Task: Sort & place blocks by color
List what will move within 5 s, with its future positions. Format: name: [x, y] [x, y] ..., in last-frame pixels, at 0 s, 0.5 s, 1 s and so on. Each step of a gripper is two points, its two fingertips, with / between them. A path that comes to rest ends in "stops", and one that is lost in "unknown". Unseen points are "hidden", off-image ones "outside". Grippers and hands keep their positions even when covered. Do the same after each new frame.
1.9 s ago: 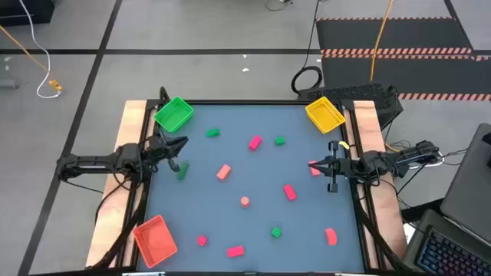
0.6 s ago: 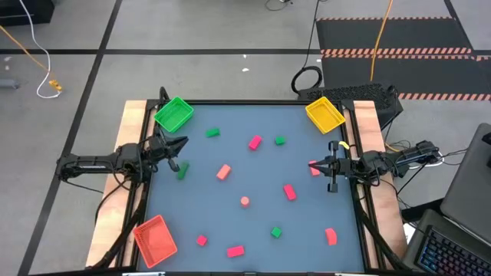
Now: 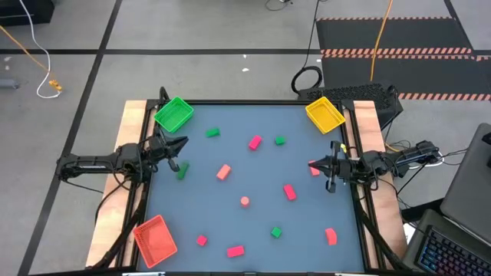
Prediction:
robot's left gripper: [188, 138]/[189, 140] [187, 136]/[188, 138] [187, 137]/[188, 138] [187, 136]/[188, 138] [184, 126]/[190, 135] [195, 109]/[207, 121] [208, 105]/[219, 117] stops
robot's right gripper: [308, 168]/[308, 168] [308, 169]/[308, 169] [308, 167]/[308, 167] [308, 156]/[310, 149] [301, 142]/[309, 133] [309, 162]/[320, 151] [307, 165]/[318, 156] [286, 155]/[296, 146] [294, 164]/[304, 156] [309, 171]/[320, 163] [316, 172]/[323, 166]

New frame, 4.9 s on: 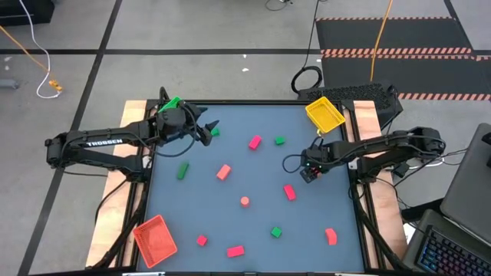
robot's left gripper: [208, 109]/[219, 121] [208, 108]/[219, 120] [208, 108]/[219, 120] [208, 108]/[219, 121] [206, 109]/[217, 121] [207, 112]/[218, 124] [210, 119]/[217, 130] [207, 124]/[212, 132] [207, 126]/[213, 138] [212, 127]/[216, 135] [208, 124]/[211, 128]
robot's right gripper: [313, 173]/[323, 166] [307, 158]/[310, 154] [308, 130]/[312, 126] [321, 118]/[325, 115] [320, 117]/[332, 110] [314, 119]/[328, 111] [294, 120]/[306, 110] [285, 121]/[296, 110] [284, 119]/[294, 108] stops

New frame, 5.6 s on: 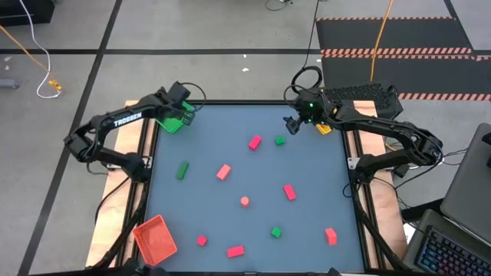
long green block: [183, 170] [183, 170] [183, 170] [183, 170] [182, 170] [181, 170] [180, 161] [180, 131] [174, 120] [173, 119] hidden
robot's left gripper: [173, 107]/[178, 110] [167, 107]/[180, 114] [174, 122]/[188, 131] [178, 147]/[191, 155] [176, 162]/[189, 169] [175, 165]/[187, 172] [181, 162]/[184, 164] [180, 120]/[184, 122] [171, 108]/[176, 110] [177, 107]/[189, 114] [217, 109]/[226, 118]
robot's right gripper: [283, 118]/[294, 107] [283, 118]/[294, 107] [283, 118]/[294, 107] [284, 119]/[294, 108] [284, 118]/[294, 107] [284, 118]/[294, 107] [284, 118]/[294, 107] [284, 118]/[294, 106] [284, 118]/[294, 106] [284, 121]/[294, 111] [279, 139]/[284, 127]

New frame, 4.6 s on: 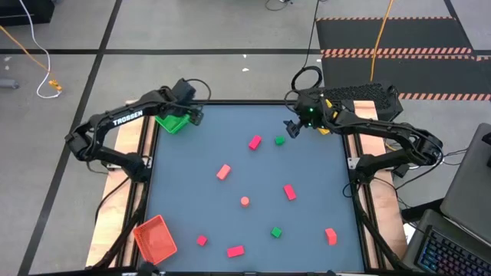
green cube: [280, 140] [280, 140] [280, 140] [280, 140] [280, 140] [280, 139] [276, 139] [266, 139] [256, 139] stops
robot's left gripper: [184, 107]/[197, 114] [222, 108]/[229, 118] [227, 111]/[234, 121] [227, 112]/[234, 122] [227, 113]/[234, 123] [227, 113]/[234, 123] [227, 113]/[234, 122] [243, 125]/[245, 137] [253, 133]/[254, 147] [255, 131]/[258, 146] [254, 129]/[260, 142]
robot's right gripper: [283, 123]/[293, 112] [279, 140]/[284, 129] [276, 141]/[283, 131] [275, 142]/[282, 133] [278, 141]/[283, 135] [279, 139]/[281, 137] [277, 132]/[278, 130] [263, 133]/[263, 131] [259, 140]/[259, 137] stops

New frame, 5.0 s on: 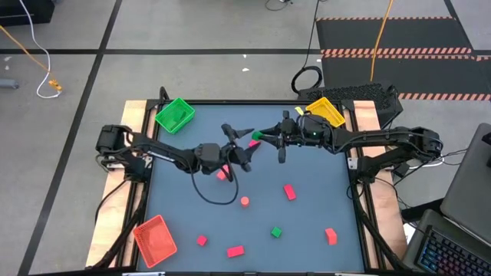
green cube: [256, 136] [257, 135] [257, 135] [253, 151] [244, 180] [242, 186] [242, 186] [244, 188] hidden hidden hidden
robot's left gripper: [254, 129]/[260, 142] [255, 130]/[261, 141] [257, 136]/[257, 136] [257, 136]/[258, 138] [249, 133]/[253, 142] [242, 166]/[241, 178] [241, 178]/[238, 189] [244, 182]/[241, 192] [245, 180]/[244, 185] [234, 155]/[234, 159] [193, 111]/[196, 114]
robot's right gripper: [259, 136]/[259, 133] [259, 136]/[260, 133] [260, 135]/[260, 132] [260, 132]/[260, 132] [262, 133]/[262, 132] [265, 130]/[268, 122] [270, 129]/[273, 120] stops

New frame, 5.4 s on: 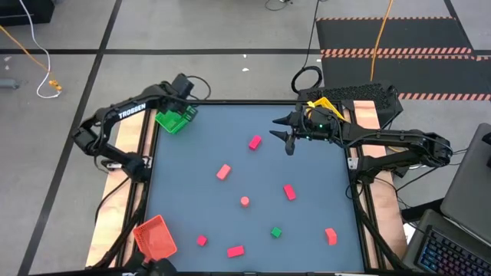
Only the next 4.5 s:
salmon rectangular block: [223, 172] [223, 172] [223, 172] [223, 172] hidden hidden [213, 190] [195, 209] [170, 228] [159, 233]
robot's left gripper: [178, 105]/[181, 107] [181, 107]/[193, 116] [208, 139]/[216, 148] [217, 156]/[226, 165] [221, 167]/[230, 176] [223, 170]/[227, 174] [219, 178]/[223, 182] [191, 211]/[195, 216] [165, 229]/[168, 235] [155, 234]/[158, 241]
robot's right gripper: [270, 131]/[273, 122] [270, 131]/[273, 122] [271, 132]/[273, 123] [271, 131]/[273, 122] [270, 131]/[273, 122] [271, 132]/[274, 124] [271, 134]/[274, 125] [271, 146]/[273, 138] [270, 151]/[272, 143] [272, 155]/[274, 147]

